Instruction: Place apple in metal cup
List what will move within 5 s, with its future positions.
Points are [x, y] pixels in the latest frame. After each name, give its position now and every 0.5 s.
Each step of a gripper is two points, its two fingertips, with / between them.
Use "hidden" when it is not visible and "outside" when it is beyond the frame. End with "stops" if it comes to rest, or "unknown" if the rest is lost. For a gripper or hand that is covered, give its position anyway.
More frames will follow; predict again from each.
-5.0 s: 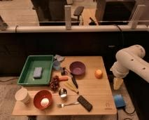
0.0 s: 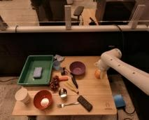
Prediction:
robot's right gripper: [100, 77]/[94, 64] [100, 77]/[93, 64] [100, 77]/[93, 65] [100, 77]/[93, 65] [100, 78]/[93, 65] [99, 78]/[92, 66] [99, 78]/[92, 66] [98, 78]/[91, 66] [98, 77]/[91, 66] [97, 77]/[90, 65] [96, 77]/[89, 65]

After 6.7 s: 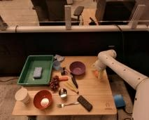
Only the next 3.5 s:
red-orange apple: [98, 74] [96, 73] [95, 73] [93, 72] [92, 72] [90, 71] [89, 71] [88, 71]
robot's right gripper: [98, 77]/[91, 66] [100, 77]/[95, 67] [98, 73]/[96, 70] [97, 69]/[97, 69] [95, 67]/[95, 67] [92, 68]/[92, 68] [90, 69]/[89, 69] [86, 70]/[85, 70]

